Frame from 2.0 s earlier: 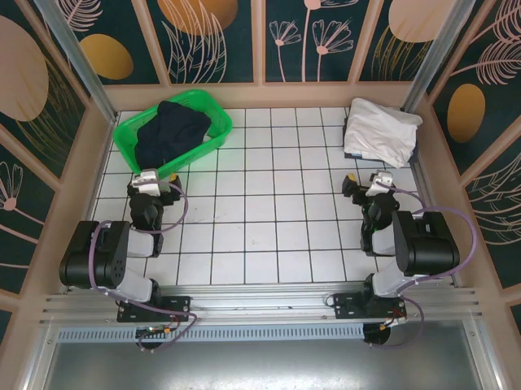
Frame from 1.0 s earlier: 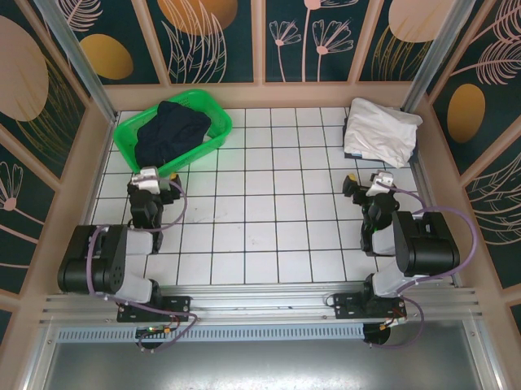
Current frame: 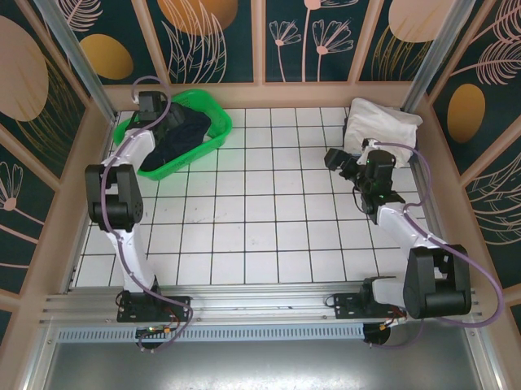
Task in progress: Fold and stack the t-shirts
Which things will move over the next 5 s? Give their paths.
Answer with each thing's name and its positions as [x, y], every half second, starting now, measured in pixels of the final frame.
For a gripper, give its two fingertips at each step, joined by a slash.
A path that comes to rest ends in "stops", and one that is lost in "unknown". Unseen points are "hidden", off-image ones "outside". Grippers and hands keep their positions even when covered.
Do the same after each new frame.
navy t-shirt: [171, 134] [172, 135] [175, 118] [219, 98] [291, 131] [294, 163] [295, 169] stops
green plastic basket: [173, 133] [173, 133] [173, 133] [173, 133] [173, 133] [173, 133] [173, 133] [170, 133] [165, 139] [160, 151] [161, 148]
crumpled white t-shirt: hidden hidden [176, 136] [176, 136] [176, 136] [176, 136] [176, 136] [174, 135] [169, 142] [164, 157] [163, 155]
left gripper: [155, 116]/[181, 116] [173, 127]/[177, 124] [182, 74]/[188, 75] [227, 33]/[233, 36] [249, 81]/[252, 90] [246, 137]/[249, 153] [238, 141]/[245, 160] [226, 135]/[235, 157] [214, 129]/[220, 148] [208, 122]/[215, 134] [203, 135]/[210, 146]
right gripper: [332, 150]/[327, 165] [329, 154]/[324, 168] [329, 160]/[325, 174] [328, 158]/[324, 174] [321, 166]/[318, 183] [300, 189]/[298, 205] [296, 193]/[294, 210] [298, 192]/[295, 209] [303, 188]/[301, 206] [309, 185]/[307, 203] [309, 186]/[307, 204]

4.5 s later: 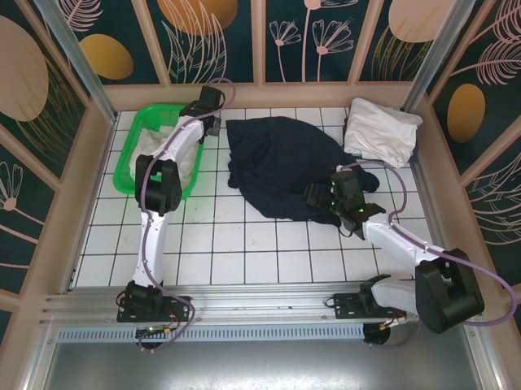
navy t-shirt: [295, 169] [295, 169] [295, 169] [295, 169] [295, 169] [295, 169] [294, 168] [289, 165] [284, 162] [285, 163] [289, 161]
green plastic basket: [160, 151] [161, 148] [162, 146] [151, 140] [127, 136] stops
crumpled white t-shirt: [164, 157] [163, 155] [162, 152] [151, 146] [130, 143] stops
left gripper: [208, 122]/[215, 134] [203, 135]/[210, 146] [199, 147]/[206, 157] [186, 149]/[191, 157] [164, 145]/[171, 147] [181, 123]/[181, 137] [204, 132]/[205, 148] [223, 150]/[224, 166] [242, 163]/[242, 176] [241, 172]/[241, 177] [223, 143]/[224, 149]
right gripper: [309, 185]/[307, 203] [309, 186]/[307, 204] [309, 187]/[307, 205] [310, 188]/[308, 206] [313, 185]/[309, 203] [309, 181]/[307, 200] [311, 184]/[310, 197] [311, 175]/[310, 181] [312, 171]/[311, 176] [316, 175]/[315, 180] [331, 158]/[331, 164]

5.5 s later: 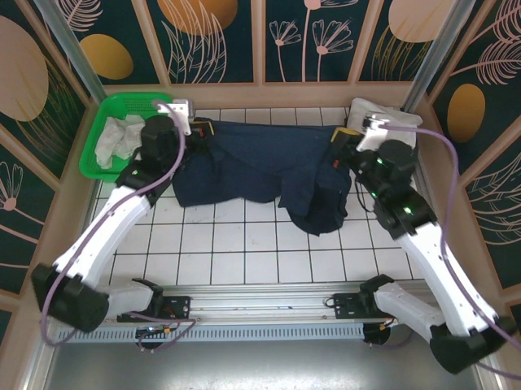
navy t-shirt: [269, 168] [267, 186] [267, 189] [267, 189] [266, 189] [262, 189] [260, 189] [260, 189] [259, 189] [263, 188] [267, 188]
left gripper: [207, 136]/[208, 142] [226, 141]/[225, 160] [286, 176]/[278, 193] [289, 188]/[284, 194] [264, 184]/[262, 189] [246, 176]/[241, 191] [248, 178]/[242, 197] [264, 187]/[258, 202] [279, 197]/[273, 208] [268, 199]/[263, 207] [263, 198]/[258, 206]
right gripper: [338, 141]/[336, 148] [322, 161]/[320, 177] [330, 184]/[327, 201] [334, 193]/[331, 210] [336, 192]/[333, 201] [316, 159]/[315, 173] [305, 154]/[304, 170] [314, 172]/[313, 184] [322, 191]/[322, 197] [330, 172]/[329, 178] [336, 156]/[334, 164]

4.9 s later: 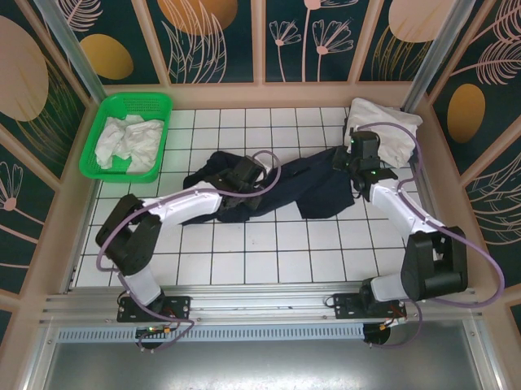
navy t-shirt: [267, 187] [265, 192] [265, 192] [265, 188] [250, 181] [236, 174] [264, 160] [292, 152] [261, 181] [249, 187] [248, 187]
left gripper: [259, 201]/[255, 206] [280, 187]/[271, 202] [309, 180]/[299, 194] [304, 166]/[301, 170] [264, 147]/[262, 151] [225, 128]/[224, 133] [211, 120]/[211, 126] [204, 131]/[204, 136] [208, 158]/[208, 173] [248, 177]/[246, 195] [246, 205]/[243, 221]
right gripper: [336, 157]/[335, 163] [333, 154]/[330, 171] [336, 180]/[332, 197] [309, 186]/[306, 203] [272, 195]/[269, 210] [235, 205]/[233, 216] [273, 175]/[271, 184] [304, 152]/[304, 158] [263, 204]/[266, 219] [285, 186]/[287, 204] [290, 180]/[292, 190]

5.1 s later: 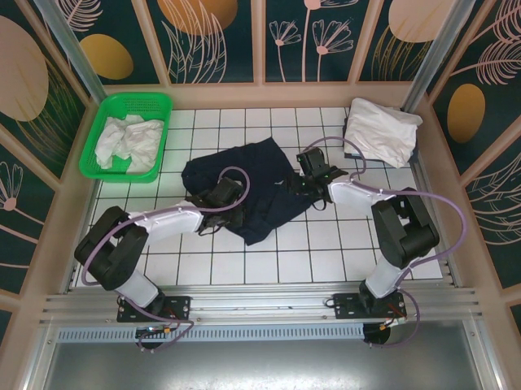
navy t-shirt: [248, 187] [257, 191] [260, 193] [260, 193] [260, 193] [262, 190] [267, 190] [267, 196] [259, 193] [253, 190] [249, 186]
left gripper: [243, 210]/[240, 226] [229, 219]/[228, 224] [231, 206]/[230, 227] [258, 222]/[253, 242] [247, 233]/[245, 238] [229, 211]/[228, 216] [204, 178]/[203, 184] [195, 169]/[194, 175] [189, 177]/[189, 183] stops
right gripper: [290, 180]/[291, 188] [309, 200]/[309, 206] [313, 194]/[314, 210] [305, 182]/[304, 200] [307, 189]/[307, 195] [320, 182]/[320, 188] [347, 172]/[346, 178] [349, 179]/[348, 187] [311, 197]/[311, 212] [294, 211]/[294, 226] [304, 191]/[303, 200]

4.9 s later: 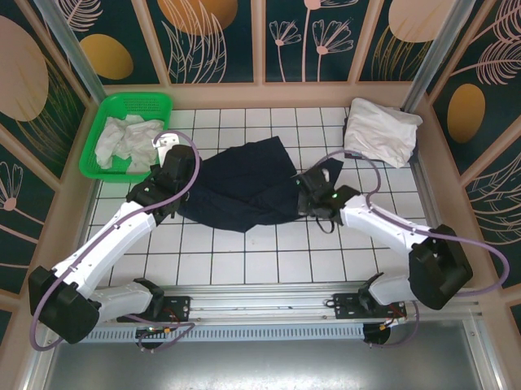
navy t-shirt: [249, 186] [247, 186] [247, 186] [247, 186] [247, 186] [247, 186] [247, 186] [247, 186] [256, 171] [259, 156] [277, 97]
left gripper: [187, 180]/[186, 185] [191, 180]/[190, 185] [193, 180]/[193, 185] [194, 180]/[193, 185] [194, 180]/[193, 186] [194, 181]/[193, 186] [194, 181]/[193, 187] [194, 181]/[193, 187] [171, 132]/[172, 139] [198, 88]/[199, 93] [183, 34]/[184, 41]
right gripper: [300, 198]/[300, 206] [317, 160]/[314, 175] [308, 186]/[305, 202] [316, 157]/[313, 174] [323, 176]/[322, 192] [322, 184]/[321, 198] [319, 185]/[317, 197] [321, 188]/[320, 193] [340, 146]/[339, 152] [335, 116]/[334, 122] [366, 42]/[365, 49]

